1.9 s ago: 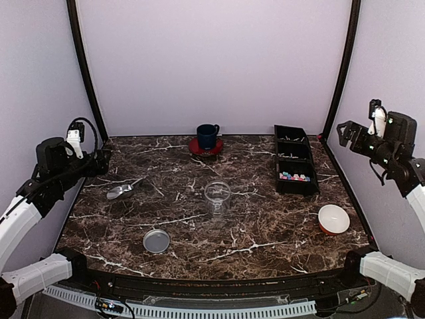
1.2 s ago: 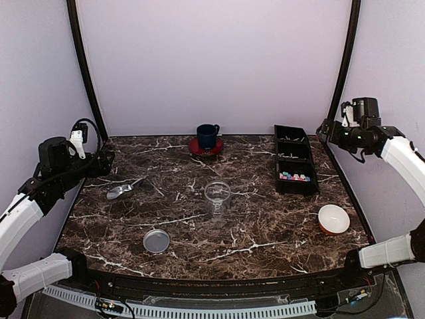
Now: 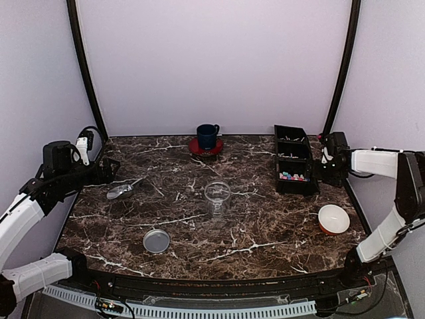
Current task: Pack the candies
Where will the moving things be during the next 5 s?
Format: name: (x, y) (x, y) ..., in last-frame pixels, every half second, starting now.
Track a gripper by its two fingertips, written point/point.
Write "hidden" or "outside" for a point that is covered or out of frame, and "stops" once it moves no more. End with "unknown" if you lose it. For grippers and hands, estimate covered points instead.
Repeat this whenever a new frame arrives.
black three-compartment candy tray: (295, 161) (293, 161) (263, 163) (249, 163) (245, 161) (242, 159) (240, 157) (239, 157) (236, 158) (221, 167) (208, 174)
robot's right gripper: (305, 174)/(326, 180) (295, 177)/(315, 184) (261, 182)/(282, 185) (244, 182)/(264, 187) (223, 181)/(244, 185) (235, 159)/(257, 157) (257, 151)/(276, 144) (253, 155)/(266, 150) (253, 158)/(261, 155) (242, 167)/(246, 165) (232, 173)/(236, 171)

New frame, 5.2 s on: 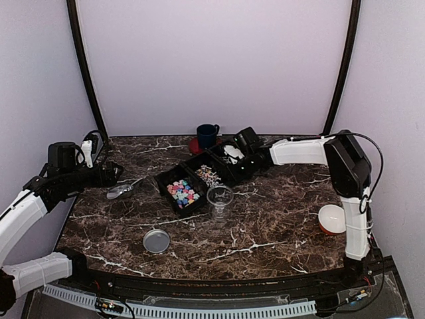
black three-compartment candy tray: (203, 177) (193, 180) (191, 179) stops
metal scoop: (124, 190) (124, 190) (124, 190) (124, 190) (124, 190) (123, 190) (120, 188) (117, 186) (123, 176) (134, 162) (145, 155)
robot's left gripper: (101, 170)/(123, 169) (101, 170)/(123, 170) (98, 183)/(121, 178) (97, 195)/(116, 186) (101, 203)/(117, 192) (107, 204)/(116, 195) (108, 198)/(111, 195) (105, 192)/(106, 191) (96, 173)/(96, 173) (104, 151)/(105, 150) (126, 153)/(126, 154)
robot's right gripper: (226, 176)/(231, 174) (215, 179)/(219, 177) (212, 179)/(217, 177) (203, 178)/(214, 174) (215, 163)/(233, 156) (234, 162)/(253, 156) (236, 166)/(255, 160) (235, 166)/(255, 160) (231, 170)/(255, 161) (218, 178)/(238, 164) (213, 175)/(232, 160)

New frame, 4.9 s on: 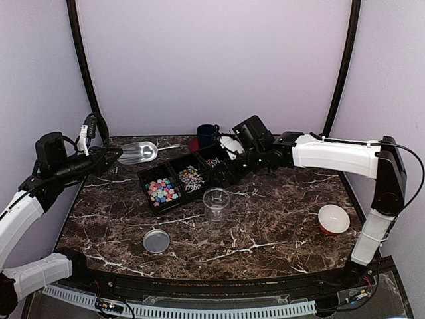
metal scoop: (141, 152) (156, 164) (170, 175) (182, 181) (187, 183) (187, 184) (187, 185) (193, 179) (219, 158) (226, 170) (222, 178)
robot's left gripper: (121, 151)/(121, 151) (138, 163)/(138, 163) (149, 168)/(149, 168) (164, 174)/(164, 174) (168, 175)/(169, 175) (169, 176)/(169, 176) (169, 176)/(169, 176) (164, 170)/(168, 173) (162, 169)/(173, 172) (170, 151)/(182, 151) (190, 161)/(204, 162)
robot's right gripper: (212, 179)/(232, 164) (219, 178)/(233, 154) (217, 191)/(224, 162) (205, 199)/(209, 176) (205, 196)/(207, 182) (206, 192)/(207, 185) (207, 192)/(207, 189) (210, 189)/(211, 186) (237, 167)/(238, 165) (245, 179)/(246, 177) (238, 188)/(239, 186)

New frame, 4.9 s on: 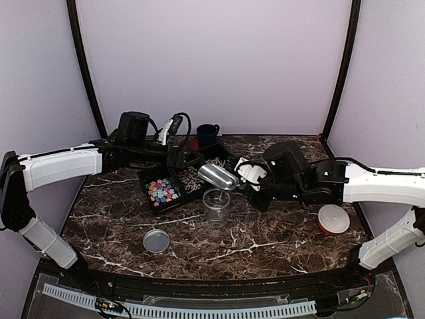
metal scoop: (221, 178) (226, 178) (233, 173) (252, 154) (265, 142) (266, 142) (266, 142) (264, 144) (260, 149) (256, 154) (254, 155)
clear plastic jar: (216, 205) (216, 205) (216, 205) (216, 205) (222, 207) (237, 210) stops
robot's left gripper: (188, 158)/(203, 158) (196, 165)/(206, 167) (194, 165)/(209, 167) (189, 185)/(205, 185) (201, 199)/(217, 199) (222, 203)/(236, 204) (205, 178)/(223, 181) (143, 129)/(169, 135) (133, 148)/(155, 154) (149, 164)/(166, 172) (154, 169)/(165, 175)
robot's right gripper: (238, 189)/(239, 187) (243, 186)/(244, 183) (247, 186)/(248, 184) (272, 159)/(274, 158) (275, 157)/(277, 155) (275, 157)/(278, 155) (275, 158)/(278, 157) (273, 160)/(275, 158) (270, 162)/(273, 160) (267, 168)/(269, 167) (265, 170)/(267, 169)

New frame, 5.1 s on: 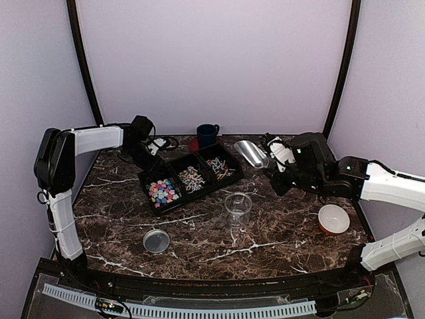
black three-compartment candy tray: (191, 179) (193, 181) (195, 184) (195, 185) (195, 187) (194, 189) (184, 189) (173, 187) (167, 185) (167, 184) (170, 182)
metal scoop: (254, 156) (252, 158) (249, 158) (245, 156) (240, 159) (234, 161) (225, 166) (212, 168) (193, 182) (180, 193) (172, 196)
robot's left gripper: (154, 169)/(164, 175) (159, 176)/(165, 179) (162, 185)/(168, 189) (163, 186)/(167, 188) (167, 188)/(169, 189) (169, 193)/(170, 194) (157, 195)/(159, 195) (141, 190)/(143, 191) (139, 195)/(141, 196) (140, 181)/(142, 182) (142, 180)/(144, 181)
robot's right gripper: (265, 171)/(267, 169) (264, 172)/(266, 170) (259, 173)/(261, 171) (257, 171)/(259, 169) (253, 176)/(255, 174) (250, 173)/(251, 171) (239, 177)/(241, 175) (232, 182)/(233, 180) (210, 178)/(212, 176) (200, 207)/(201, 204) (199, 197)/(199, 194)

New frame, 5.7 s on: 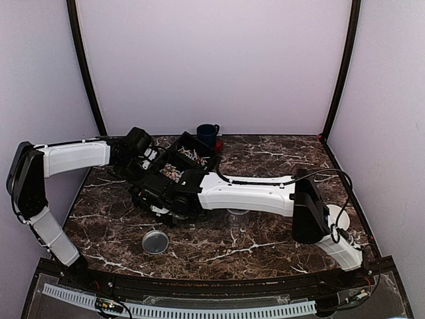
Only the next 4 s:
metal scoop: (162, 201) (159, 202) (160, 204) (165, 203) (178, 195) (208, 182) (234, 177) (251, 185) (257, 196)
robot's right gripper: (186, 206)/(186, 203) (174, 206)/(174, 203) (172, 214)/(173, 211) (182, 213)/(182, 211) (194, 199)/(195, 196) (227, 188)/(229, 186) (246, 190)/(248, 188) (270, 199)/(271, 197) (272, 205)/(274, 203)

